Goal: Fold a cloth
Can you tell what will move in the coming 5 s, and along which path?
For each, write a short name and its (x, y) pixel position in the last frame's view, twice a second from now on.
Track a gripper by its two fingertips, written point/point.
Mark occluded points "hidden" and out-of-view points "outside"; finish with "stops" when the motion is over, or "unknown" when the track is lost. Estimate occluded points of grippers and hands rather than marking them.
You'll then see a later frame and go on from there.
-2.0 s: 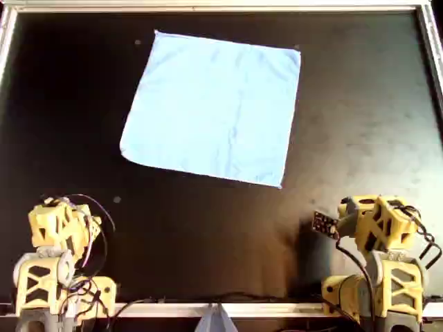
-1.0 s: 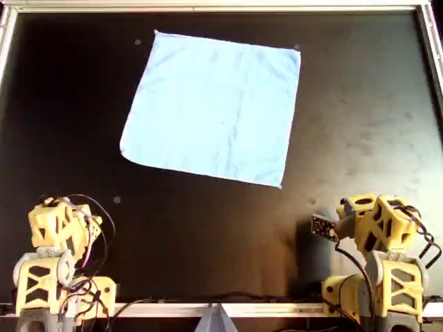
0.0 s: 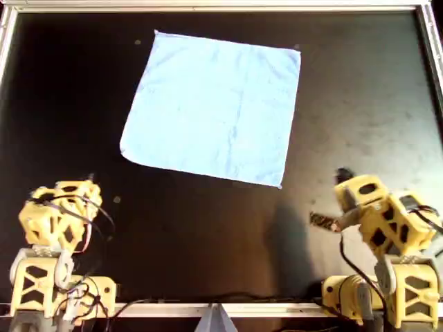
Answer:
left gripper: (84, 176)/(93, 175) (109, 187)/(116, 186) (117, 174)/(125, 175) (120, 165)/(131, 169) (120, 160)/(134, 167) (122, 158)/(135, 164) (126, 152)/(137, 157) (130, 147)/(139, 151) (134, 147)/(138, 149) (134, 147)/(138, 149) (135, 151)/(139, 153)
right gripper: (338, 172)/(345, 169) (303, 188)/(310, 184) (286, 196)/(294, 188) (276, 192)/(286, 182) (271, 183)/(282, 172) (267, 175)/(280, 165) (266, 171)/(278, 162) (264, 167)/(275, 159) (262, 162)/(269, 157) stops

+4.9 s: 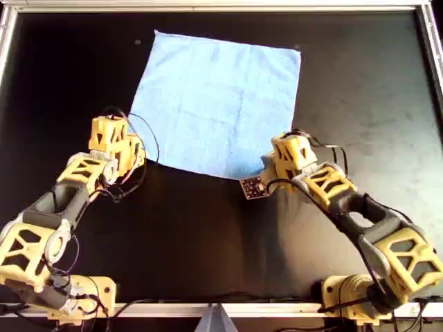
light blue cloth: (214, 109) (215, 114) (213, 121) (210, 127) (210, 127) (211, 116) (212, 106) (213, 98) (213, 95) stops
left gripper: (134, 147)/(138, 149) (138, 164)/(143, 166) (138, 175)/(142, 177) (138, 184)/(142, 186) (138, 184)/(142, 186) (144, 157)/(148, 159) (146, 125)/(150, 127) (146, 99)/(151, 102) (144, 88)/(150, 90) (141, 82)/(150, 84) (138, 77)/(149, 79)
right gripper: (263, 160)/(267, 157) (273, 160)/(278, 157) (276, 166)/(281, 163) (278, 169)/(282, 166) (278, 169)/(282, 166) (281, 140)/(285, 136) (283, 109)/(287, 105) (282, 85)/(286, 82) (278, 76)/(284, 73) (277, 72)/(283, 69) (275, 69)/(283, 65)

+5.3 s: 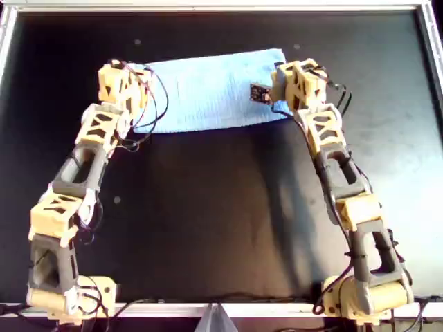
left gripper: (136, 73)/(149, 75) (119, 74)/(133, 76) (102, 75)/(117, 77) (76, 96)/(87, 97) (77, 137)/(86, 138) (88, 151)/(95, 152) (98, 161)/(105, 161) (105, 169)/(112, 169) (105, 167)/(112, 168) (108, 165)/(116, 166) (112, 155)/(122, 158)
right gripper: (274, 66)/(283, 63) (291, 55)/(301, 51) (308, 44)/(319, 39) (363, 50)/(374, 44) (417, 104)/(428, 98) (389, 127)/(398, 124) (363, 139)/(372, 137) (346, 149)/(354, 148) (340, 151)/(347, 149) (328, 147)/(336, 145) (316, 138)/(325, 135)

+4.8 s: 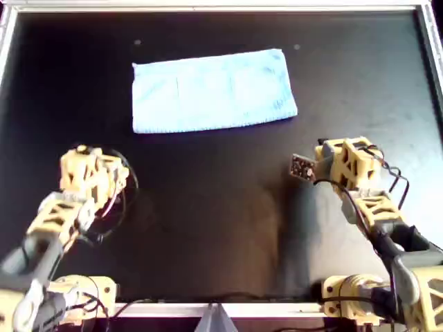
left gripper: (111, 163)/(120, 165) (113, 144)/(125, 147) (120, 138)/(134, 144) (133, 127)/(147, 135) (139, 119)/(151, 125) (144, 118)/(150, 121) stops
right gripper: (318, 142)/(327, 139) (313, 132)/(322, 129) (303, 132)/(314, 126) (285, 122)/(299, 115) (281, 111)/(294, 104) (281, 110)/(293, 103) (284, 116)/(296, 109) (281, 112)/(294, 104) (277, 107)/(288, 101) (279, 104)/(284, 100) (280, 103)/(284, 100)

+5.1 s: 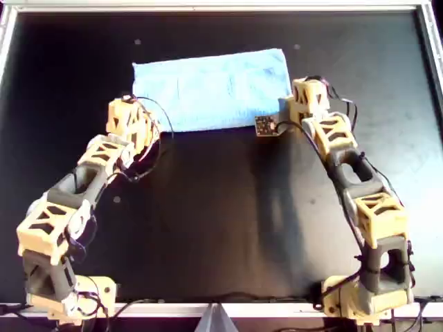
light blue cloth: (213, 92) (216, 109) (221, 126) (225, 135) (224, 142) stops
left gripper: (145, 120)/(150, 122) (145, 138)/(150, 141) (147, 156)/(152, 158) (149, 162)/(154, 165) (146, 166)/(152, 169) (137, 163)/(146, 167) (104, 157)/(114, 162) (89, 152)/(100, 157) (91, 157)/(101, 158) stops
right gripper: (280, 102)/(284, 100) (284, 118)/(288, 115) (291, 133)/(295, 130) (293, 148)/(298, 145) (294, 153)/(300, 149) (302, 156)/(310, 149) (321, 164)/(330, 158) (320, 173)/(329, 167) (306, 185)/(315, 180) (294, 181)/(304, 174) (295, 172)/(305, 165)

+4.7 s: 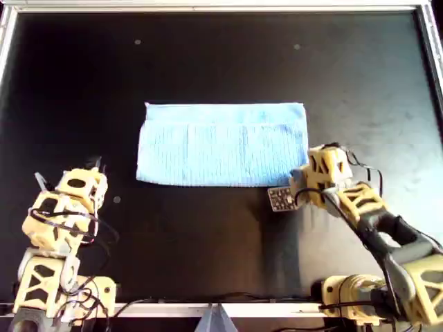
light blue cloth: (224, 145) (224, 145) (224, 145) (219, 142) (201, 137) (187, 140) (181, 143) stops
right gripper: (291, 176)/(302, 168) (298, 169)/(307, 163) (303, 162)/(308, 159) (281, 134)/(285, 130) (220, 126)/(224, 122) (170, 137)/(174, 134) (153, 152)/(157, 147) (157, 156)/(162, 149) (198, 136)/(204, 128) (270, 120)/(278, 114) (328, 132)/(337, 128)

